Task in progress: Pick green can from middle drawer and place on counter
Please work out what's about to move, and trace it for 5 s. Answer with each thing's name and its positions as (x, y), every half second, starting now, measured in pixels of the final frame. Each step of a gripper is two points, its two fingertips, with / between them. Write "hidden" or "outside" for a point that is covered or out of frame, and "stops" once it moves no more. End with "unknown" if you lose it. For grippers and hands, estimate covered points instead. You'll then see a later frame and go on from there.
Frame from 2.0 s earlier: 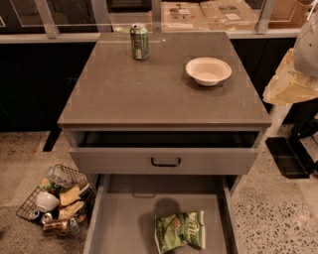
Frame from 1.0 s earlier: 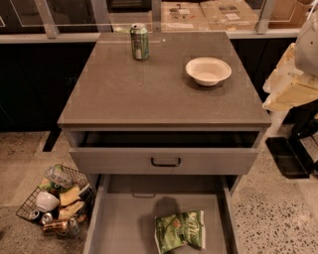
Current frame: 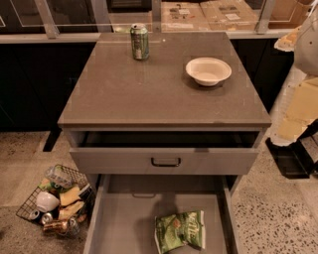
robot gripper: (275, 46)/(273, 142) (273, 63)/(272, 160) (267, 95)/(272, 190) (263, 121)/(266, 210) (259, 133)/(259, 217) (253, 136)/(252, 218) (248, 140)/(244, 218) (236, 156)/(228, 228) (224, 173)/(218, 241) (209, 182)/(207, 249) (201, 187)/(201, 252)

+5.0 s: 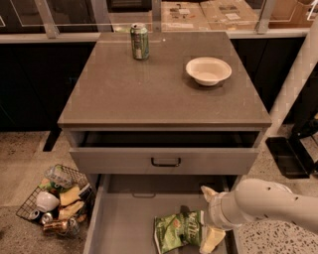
robot gripper: (201, 187)/(201, 252) (201, 192)/(200, 252) (200, 199)/(198, 252) (194, 201)/(191, 252) (189, 202)/(184, 252) (184, 206)/(179, 252) (181, 213)/(177, 245) (179, 218)/(177, 240) (178, 220)/(176, 239) (177, 221)/(175, 238) (172, 221)/(171, 237)

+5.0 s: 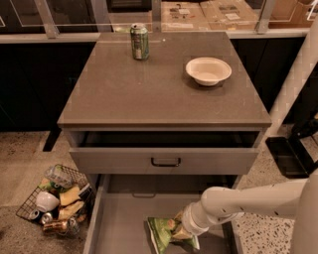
green chip bag: (173, 232) (166, 228) (160, 222) (161, 214) (163, 210) (165, 203) (165, 198) (162, 186) (158, 159) (154, 132) (149, 101)
robot gripper: (172, 221)/(171, 237) (167, 215)/(165, 232) (162, 208)/(162, 225) (162, 200)/(163, 219) (165, 195)/(167, 215) (169, 188)/(169, 210) (171, 184)/(169, 206) (169, 172)/(165, 194) (167, 145)/(160, 167) (164, 117)/(154, 138) (158, 89)/(148, 106)

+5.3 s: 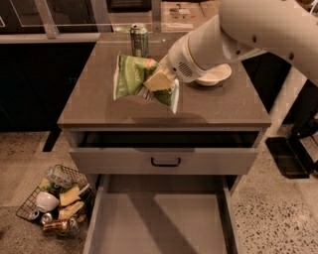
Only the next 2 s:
green chip bag: (146, 81) (137, 73) (130, 72) (130, 75) (129, 75)
robot gripper: (153, 69)/(144, 84) (144, 64)/(135, 77) (137, 64)/(129, 76) (137, 66)/(129, 78) (136, 66)/(128, 78)

